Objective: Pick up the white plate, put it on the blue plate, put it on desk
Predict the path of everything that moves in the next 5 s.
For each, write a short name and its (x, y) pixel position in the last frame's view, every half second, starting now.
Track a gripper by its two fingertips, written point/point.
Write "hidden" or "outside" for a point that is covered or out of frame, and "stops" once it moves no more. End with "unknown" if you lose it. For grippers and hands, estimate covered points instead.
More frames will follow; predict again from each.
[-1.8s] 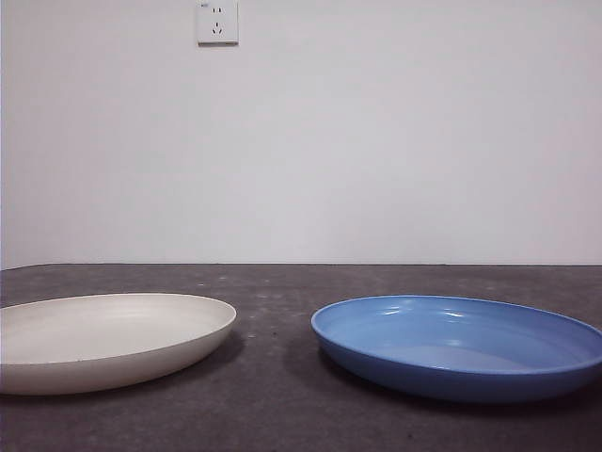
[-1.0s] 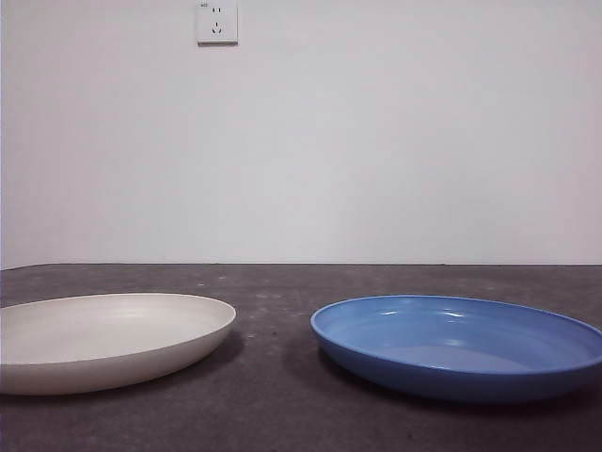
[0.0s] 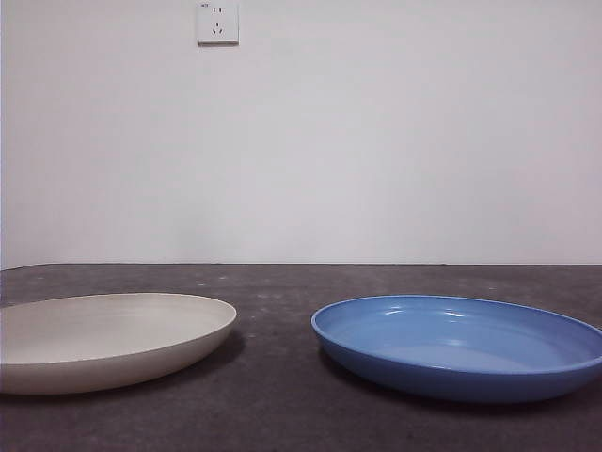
left gripper: outside outside outside outside outside outside (58, 38)/(0, 80) (55, 104)/(0, 147) (53, 204)/(0, 246) (58, 265)/(0, 306) (67, 284)/(0, 327)

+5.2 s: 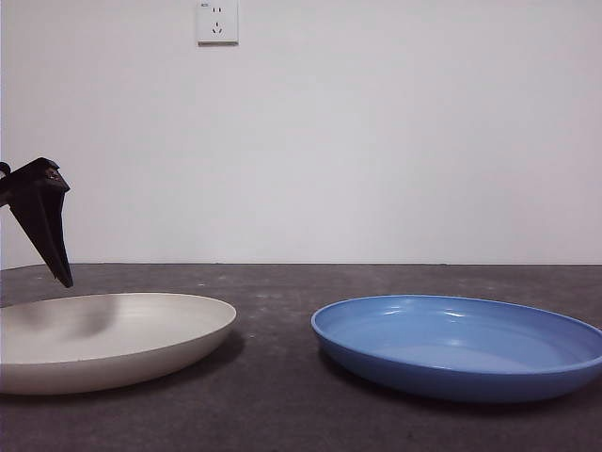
white plate: (100, 343) (104, 344) (113, 340) (122, 317) (178, 235) (277, 190) (372, 203) (437, 237) (460, 289) (462, 314) (465, 317)
left gripper: (71, 287)/(0, 331) (31, 317)/(0, 342) (6, 343)/(0, 354) (18, 313)/(4, 326) (74, 218)/(44, 231) (160, 175)/(139, 195) (244, 187)/(236, 217) (304, 221)/(302, 251) (329, 264)/(319, 286) (333, 286)/(320, 300) (339, 289)/(324, 300)

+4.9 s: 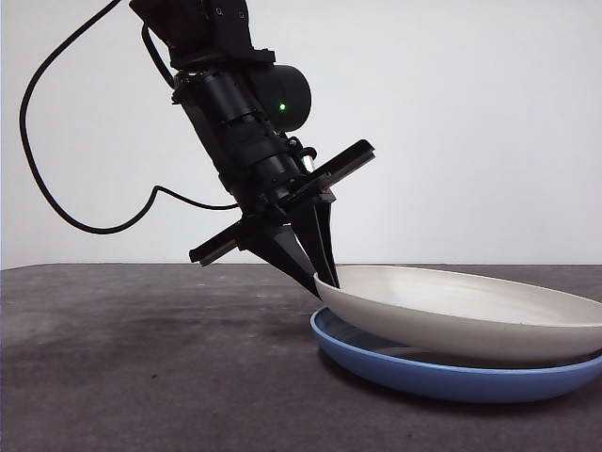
white plate: (466, 316) (464, 318) (453, 331) stops
left gripper: (339, 289)/(324, 300) (339, 290)/(323, 301) (379, 276)/(304, 319) (390, 231)/(305, 283) (374, 146)/(282, 208) outside outside outside outside outside outside

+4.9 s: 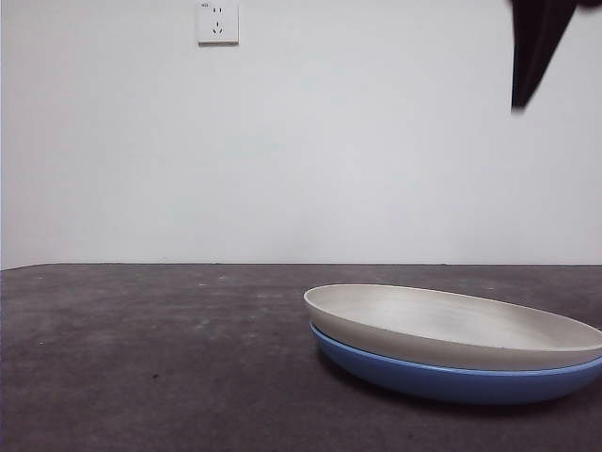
white plate: (453, 331) (453, 331) (453, 331) (453, 331) (449, 331) (438, 331) (437, 314) (392, 277) (307, 265) (254, 287) (241, 327)
blue plate: (460, 348) (460, 348) (460, 348) (459, 349) (455, 350) (446, 350) (445, 331) (401, 293) (315, 281) (262, 304) (250, 346)
right gripper: (517, 111)/(600, 139) (517, 241)/(600, 269) (495, 303)/(596, 332) (501, 313)/(577, 336) (513, 327)/(562, 340) (538, 343)/(560, 340) (536, 315)/(557, 312) (492, 269)/(513, 265) (415, 262)/(435, 261) (372, 285)/(392, 286) (365, 322)/(386, 320)

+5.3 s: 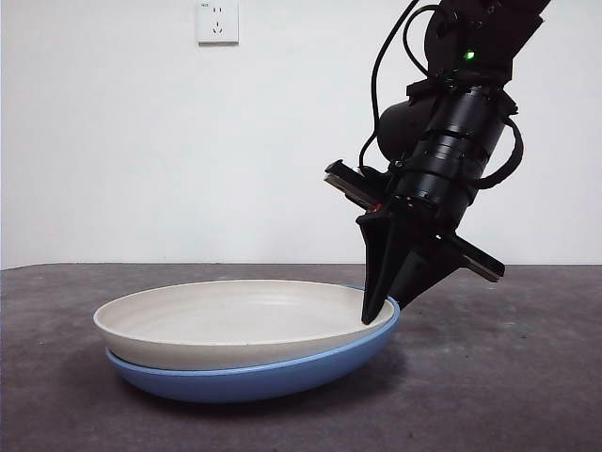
white plate: (244, 329) (252, 329) (260, 333) stops
blue plate: (252, 347) (261, 347) (266, 351) stops
right gripper: (366, 324)/(388, 321) (373, 326)/(395, 323) (373, 316)/(440, 342) (399, 170)/(490, 202) (459, 4)/(550, 52) outside outside outside outside outside outside

